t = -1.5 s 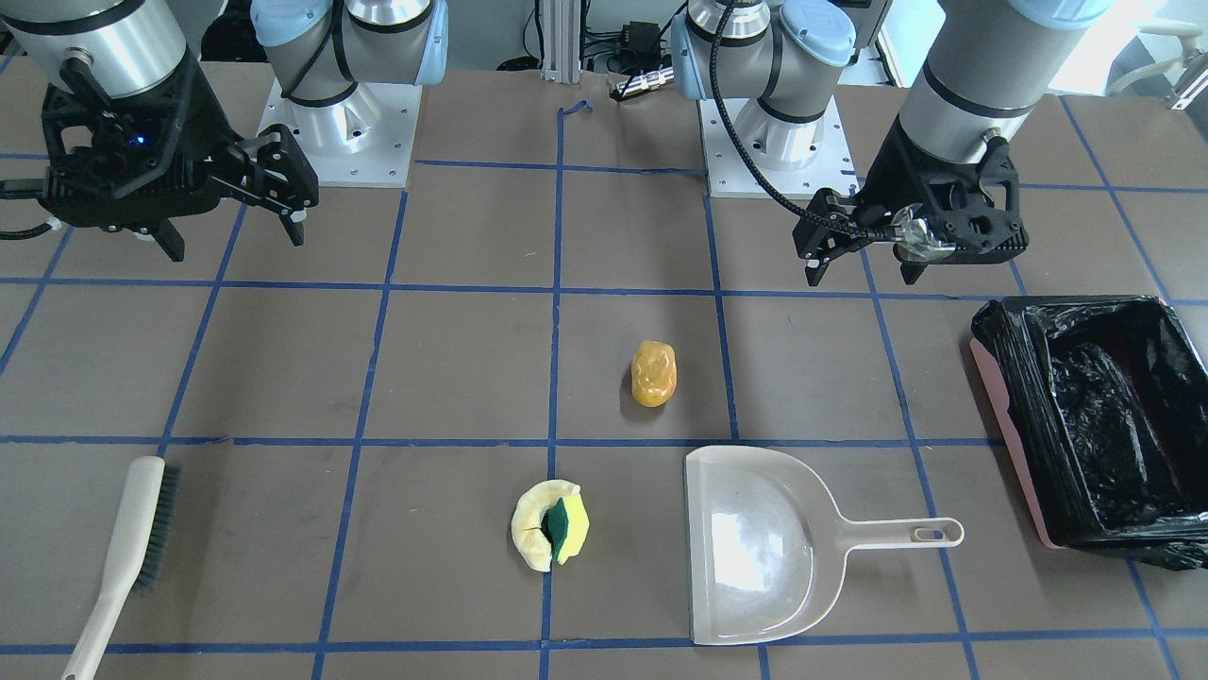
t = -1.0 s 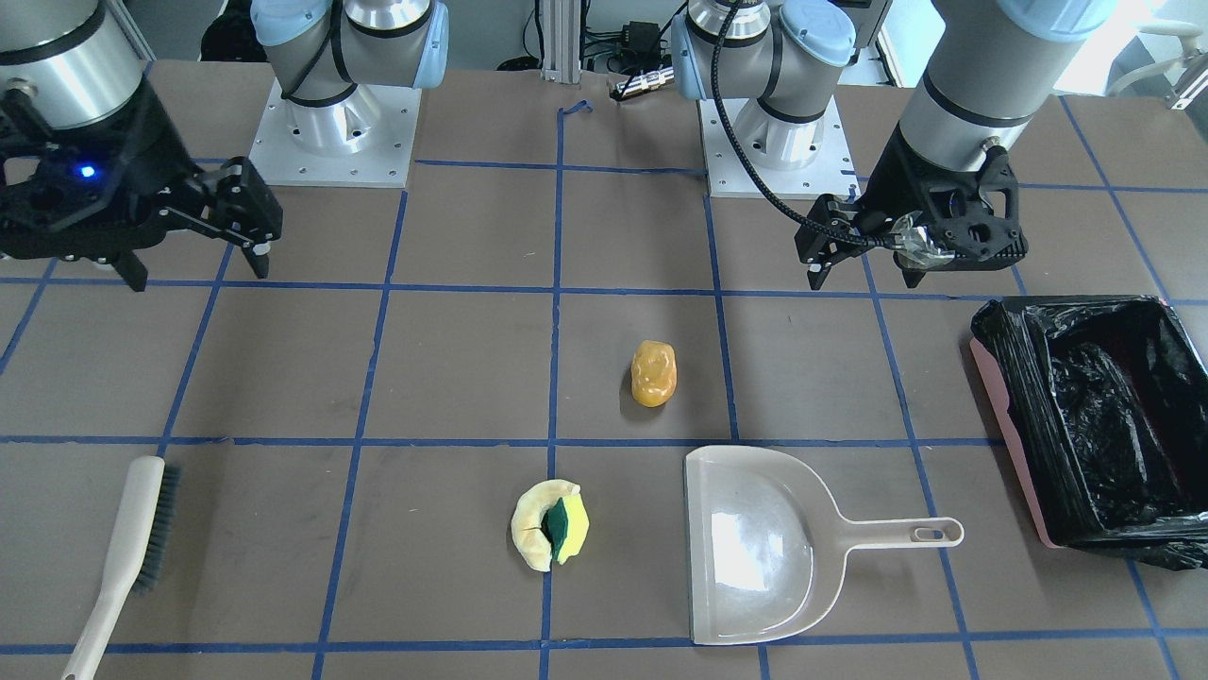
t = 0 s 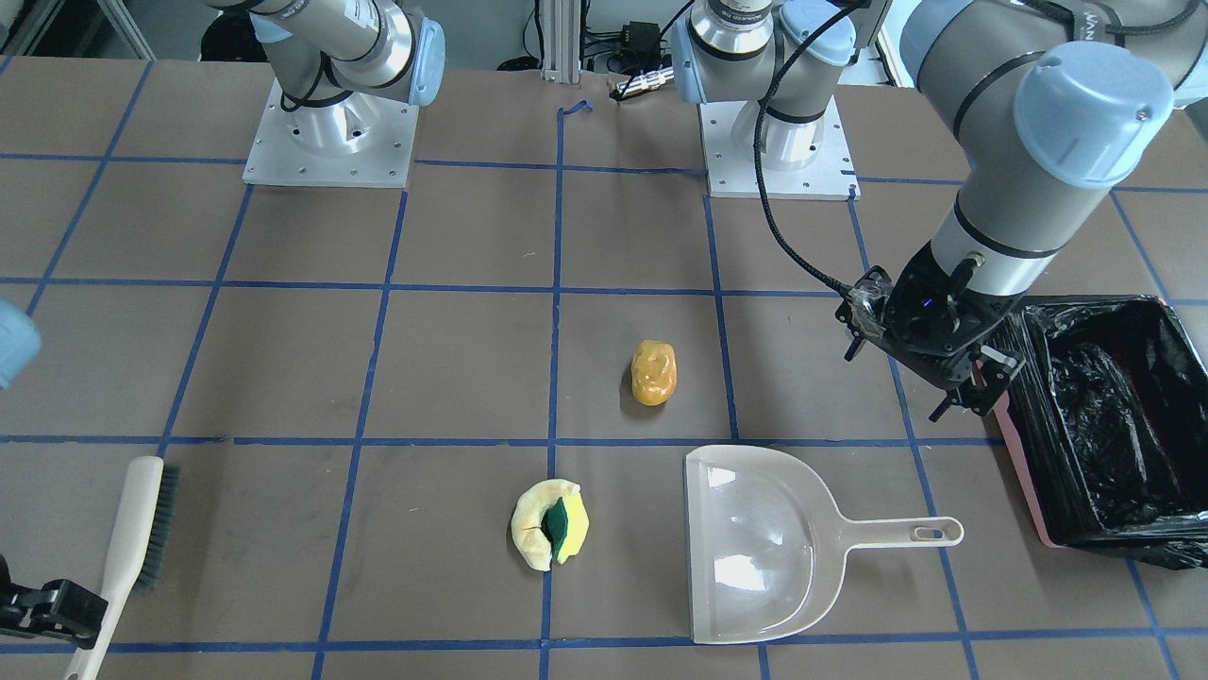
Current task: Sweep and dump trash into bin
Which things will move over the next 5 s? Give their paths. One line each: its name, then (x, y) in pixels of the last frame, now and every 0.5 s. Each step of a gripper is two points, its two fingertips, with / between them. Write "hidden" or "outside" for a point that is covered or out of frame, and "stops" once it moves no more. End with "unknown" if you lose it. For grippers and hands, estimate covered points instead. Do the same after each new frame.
white hand brush: (128, 553) (128, 553) (128, 553) (128, 553) (124, 553) (120, 553) (139, 550) (198, 542) (276, 535) (352, 528) (411, 520)
white dustpan: (783, 542) (783, 542) (783, 542) (783, 542) (783, 542) (783, 542) (783, 542) (784, 540) (770, 536) (750, 533) (738, 542)
robot's left gripper: (930, 413)/(853, 359) (938, 463)/(880, 395) (986, 469)/(897, 437) (977, 455)/(921, 498) (936, 456)/(921, 523) (913, 488)/(918, 561) (896, 500)/(904, 573) (901, 520)/(908, 566) (904, 531)/(908, 558) (869, 524)/(870, 551) (849, 525)/(853, 552)
robot's right gripper: (89, 638)/outside (124, 678)/outside (136, 675)/outside (124, 677)/outside (117, 676)/outside (112, 675)/(86, 678) outside outside (264, 670)/(237, 669) (329, 656)/(303, 653) (400, 640)/(375, 636)

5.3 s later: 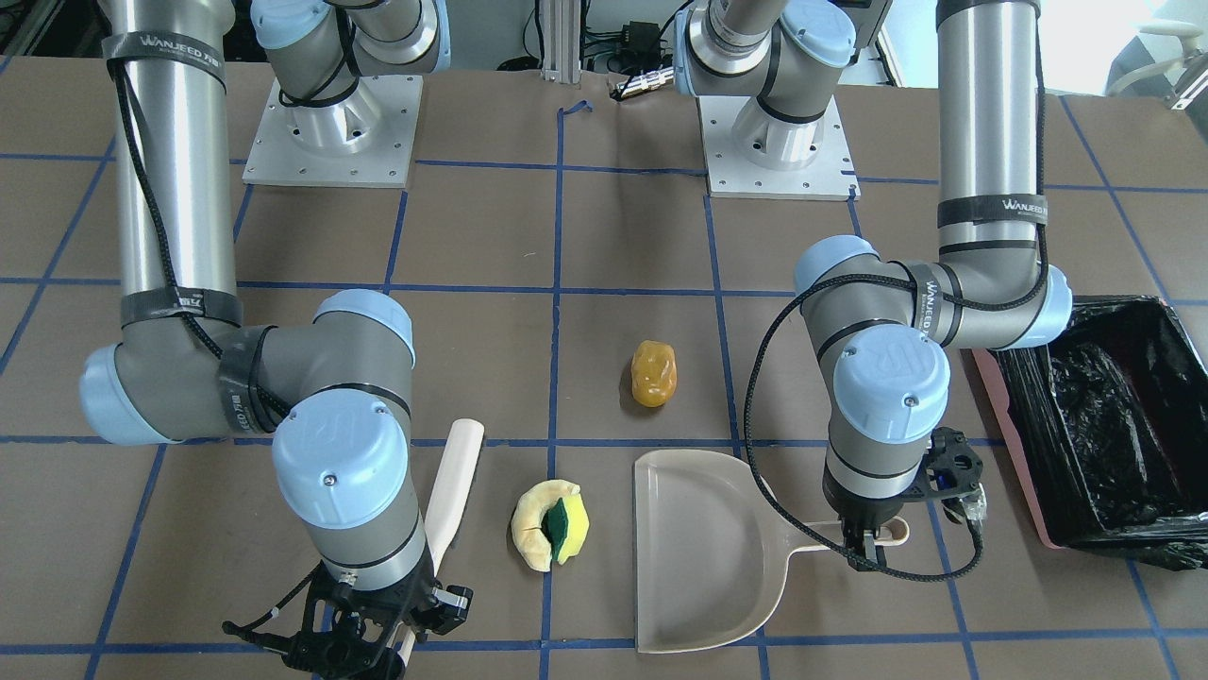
white hand brush: (446, 516) (469, 530) (492, 544) (521, 554) (572, 549) (623, 544) (659, 531) (606, 472) (553, 412) (535, 374) (537, 348)
white dustpan: (730, 548) (730, 548) (730, 548) (730, 548) (730, 548) (730, 548) (731, 547) (736, 542) (740, 536) (757, 505) (780, 459)
pale yellow curved food scrap: (538, 521) (543, 525) (547, 528) (563, 532) (616, 536) (670, 540) (716, 543) (717, 536) (719, 529) (734, 499) (757, 455)
green and yellow sponge: (566, 525) (571, 526) (576, 526) (591, 527) (644, 528) (698, 528) (744, 528) (746, 523) (749, 518) (764, 488) (786, 444)
robot's left gripper: (848, 524)/(853, 552) (850, 523)/(855, 550) (849, 524)/(854, 551) (848, 524)/(853, 551) (848, 524)/(853, 551) (848, 524)/(853, 551) (847, 524)/(852, 551) (846, 524)/(851, 551) (855, 524)/(859, 551) (897, 506)/(901, 532) (919, 449)/(922, 474)
robot's right gripper: (424, 632)/(400, 628) (455, 627)/(432, 621) (473, 646)/(450, 640) (489, 669)/(465, 664) (544, 669)/(520, 664) (599, 673)/(575, 667) (659, 643)/(636, 636) (634, 623)/(610, 617) (545, 531)/(522, 524) (466, 445)/(445, 437) (473, 420)/(453, 412)

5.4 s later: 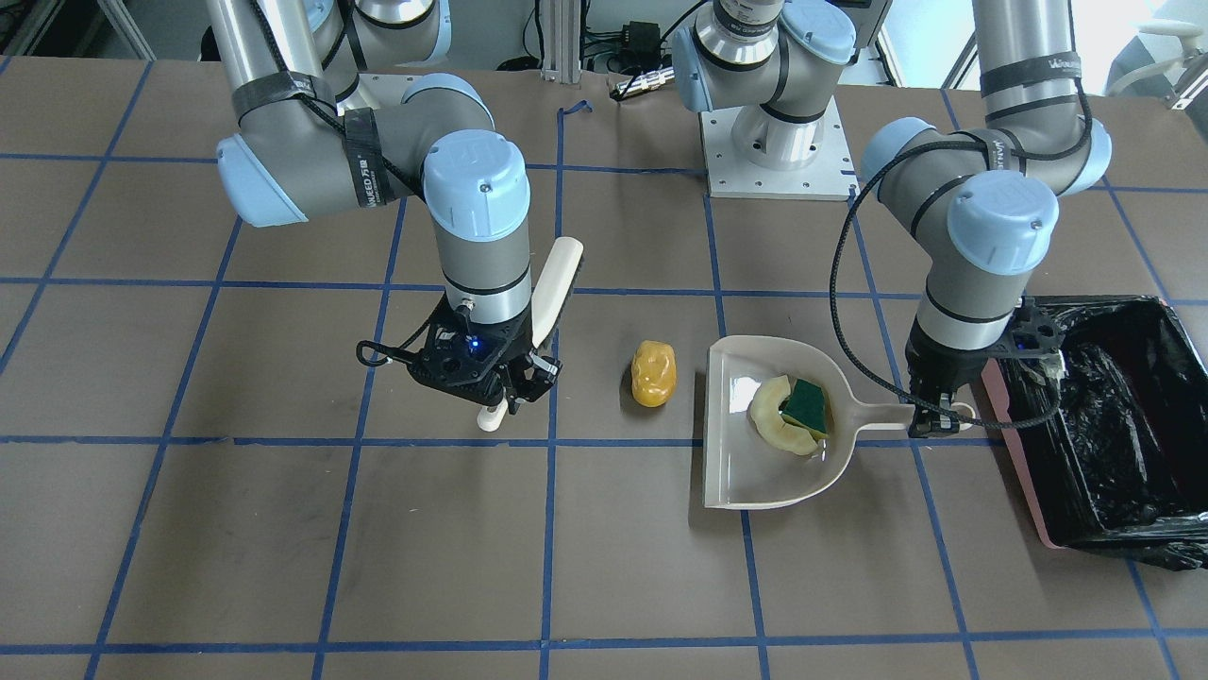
white hand brush: (538, 325) (555, 343) (571, 362) (588, 380) (621, 396) (641, 402) (659, 406) (675, 409) (643, 394) stops
white dustpan: (800, 419) (782, 408) (765, 397) (747, 386) stops
orange-brown potato: (653, 374) (652, 374) (651, 374) (649, 374) (662, 380) (678, 392) (695, 405) (711, 417) (692, 407) stops
pale yellow curved food scrap: (778, 417) (760, 406) (742, 394) (724, 382) (724, 382) (729, 384) stops
green and yellow sponge: (806, 406) (787, 394) (769, 383) (751, 371) stops
robot's left gripper: (913, 414)/(917, 436) (892, 378)/(895, 398) (867, 359)/(872, 379) (845, 358)/(850, 378) stops
robot's right gripper: (512, 406)/(492, 399) (539, 426)/(519, 421) (561, 449)/(540, 445) (577, 459)/(557, 456) (612, 472)/(591, 468) (640, 492)/(619, 487) (665, 494)/(645, 488) (660, 489)/(639, 484) (629, 471)/(608, 466) stops

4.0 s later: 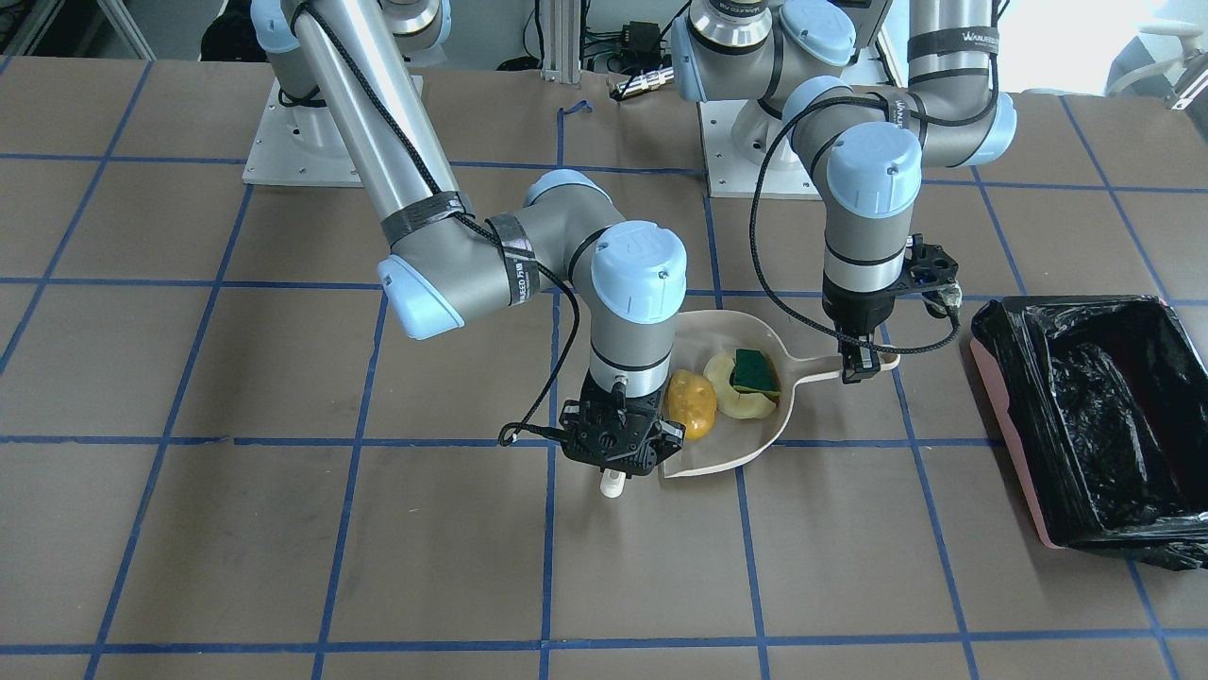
white hand brush: (640, 393) (642, 390) (644, 386) (635, 385) (587, 394) (539, 403) (423, 431) (279, 466) (159, 497) (144, 509) (129, 521)
white dustpan: (746, 385) (745, 387) (744, 388) (744, 390) (744, 396) (744, 401) (801, 405) (883, 409) (962, 405) (1028, 370) (1094, 336)
orange-brown potato: (691, 406) (692, 407) (692, 409) (694, 411) (701, 417) (708, 423) (791, 439) (906, 458) (1010, 466) (1071, 427) (1132, 389)
pale yellow curved food scrap: (732, 387) (733, 388) (734, 389) (735, 390) (738, 396) (741, 401) (795, 403) (871, 404) (945, 398) (1009, 367) (1074, 335)
green and yellow sponge: (755, 374) (756, 374) (756, 374) (757, 375) (759, 379) (760, 384) (814, 385) (890, 385) (965, 380) (1034, 352) (1104, 324)
robot's left gripper: (846, 360)/(851, 380) (841, 355)/(846, 376) (844, 356)/(849, 377) (848, 361)/(855, 382) (839, 366)/(847, 387) (848, 369)/(857, 389) (861, 382)/(873, 404) (946, 386)/(965, 410) (1059, 367)/(1083, 390) (1150, 338)/(1173, 359) (1206, 322)/outside
robot's right gripper: (628, 470)/(608, 465) (634, 464)/(613, 459) (634, 463)/(614, 459) (640, 466)/(620, 461) (617, 464)/(595, 460) (548, 486)/(525, 482) (418, 525)/(393, 523) (233, 572)/(207, 572) (129, 605)/(103, 605) (105, 613)/(80, 613) (99, 629)/(74, 629)

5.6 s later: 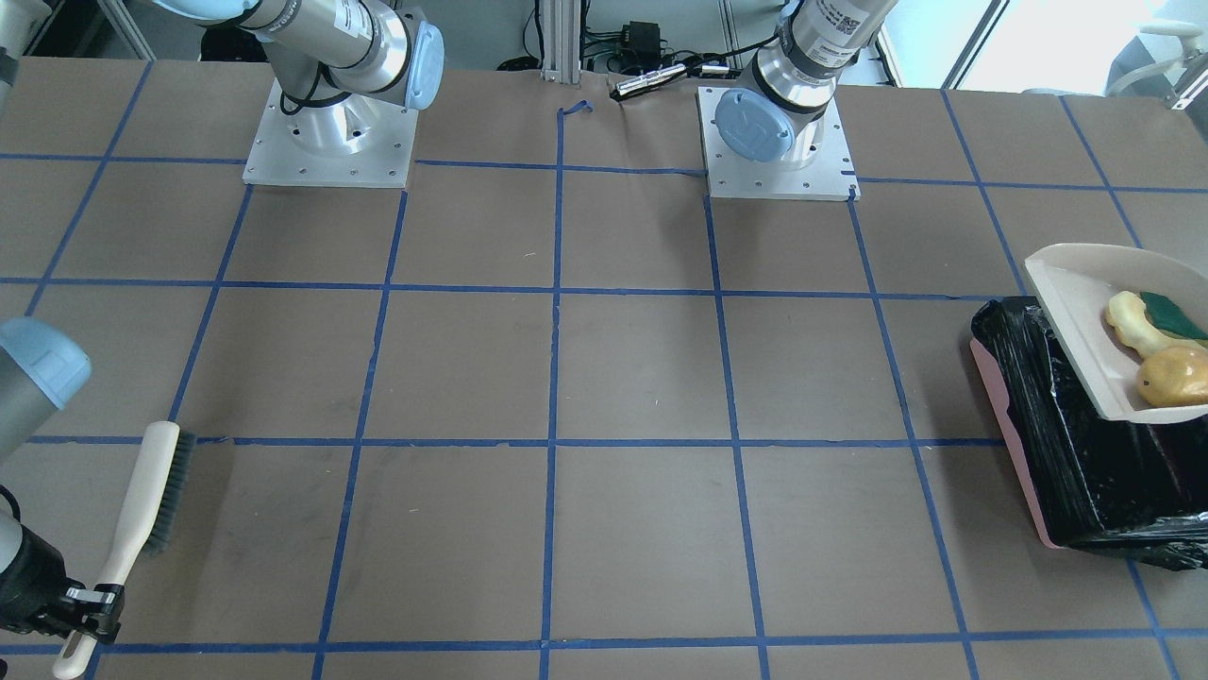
white dustpan: (1151, 329) (1167, 342) (1183, 356) (1199, 369) (1202, 380) (1204, 391) hidden hidden hidden (1129, 442) (1058, 459)
orange-brown potato: (1178, 376) (1178, 384) (1178, 392) (1178, 400) (1115, 388) (1047, 374) (1048, 375) (1050, 376) (1050, 376) (1050, 376) hidden
pale yellow curved food scrap: (1140, 327) (1160, 337) (1181, 348) (1201, 358) (1144, 375) (1081, 393) (1078, 400) hidden hidden hidden hidden
green and yellow sponge: (1174, 317) hidden hidden hidden hidden (1197, 374) hidden hidden hidden hidden hidden
robot's right gripper: (111, 637)/(87, 637) (113, 637)/(89, 637) (122, 632)/(91, 633) (129, 627)/(66, 629) (111, 554)/(40, 555) (220, 386)/(142, 392) (299, 305)/(221, 308) (315, 287)/(239, 289) (316, 285)/(240, 287) (315, 285)/(239, 287) (298, 289)/(222, 289)

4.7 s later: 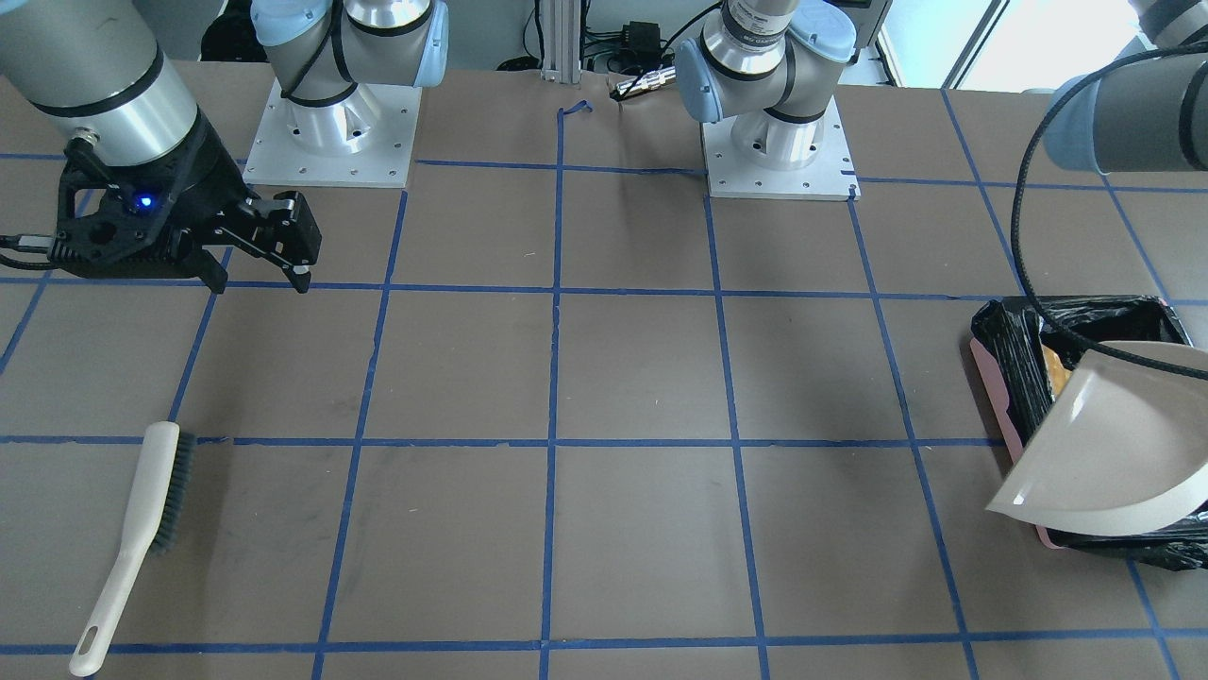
white dustpan: (1129, 442) (994, 475) (860, 508) (810, 532) (796, 545) stops
robot's left gripper: outside (1160, 474)/(1157, 502) (989, 500)/(992, 528) (927, 531)/(930, 559) (917, 541)/(921, 569) (918, 531)/(922, 558) (919, 527)/(925, 554) stops
robot's right gripper: (307, 286)/(231, 287) (289, 294)/(226, 294) (303, 287)/(204, 287) stops

